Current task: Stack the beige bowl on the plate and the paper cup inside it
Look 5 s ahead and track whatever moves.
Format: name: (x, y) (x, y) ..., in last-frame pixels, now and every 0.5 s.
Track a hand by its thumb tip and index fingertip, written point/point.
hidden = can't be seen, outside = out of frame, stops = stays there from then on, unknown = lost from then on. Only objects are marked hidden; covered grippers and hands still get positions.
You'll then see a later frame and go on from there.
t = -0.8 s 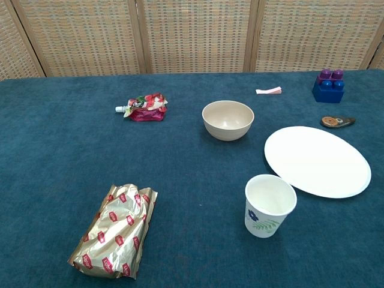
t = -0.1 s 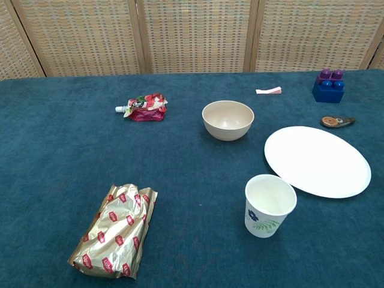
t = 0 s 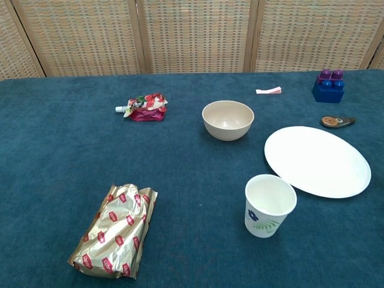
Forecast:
beige bowl: (228, 120) (228, 120) (228, 120) (227, 120) (220, 115) (246, 87) (315, 109) (327, 136) (333, 146) (341, 152) hidden
five-fingered robot hand: outside (327, 123)/(280, 71) (274, 138)/(238, 103) (243, 139)/(226, 123) (233, 125)/(228, 118) (264, 94)/(261, 84) (340, 117)/(336, 109) (352, 146)/(348, 139) (366, 158)/(330, 125) (377, 180)/(312, 130) (345, 217)/(289, 190)

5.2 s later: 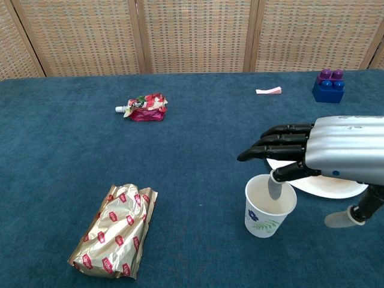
floral paper cup: (269, 205) (269, 205) (259, 207) (276, 168) (331, 101) (345, 113) (345, 133) (340, 144) (343, 146) stops
five-fingered robot hand: (326, 221)/(275, 199) (307, 219)/(272, 204) (285, 208)/(270, 203) (298, 163)/(292, 160) (353, 94)/(347, 88) (366, 107)/(360, 101) (365, 129)/(359, 123) (373, 136)/(346, 127) (382, 148)/(356, 136) (383, 148)/(367, 128) outside

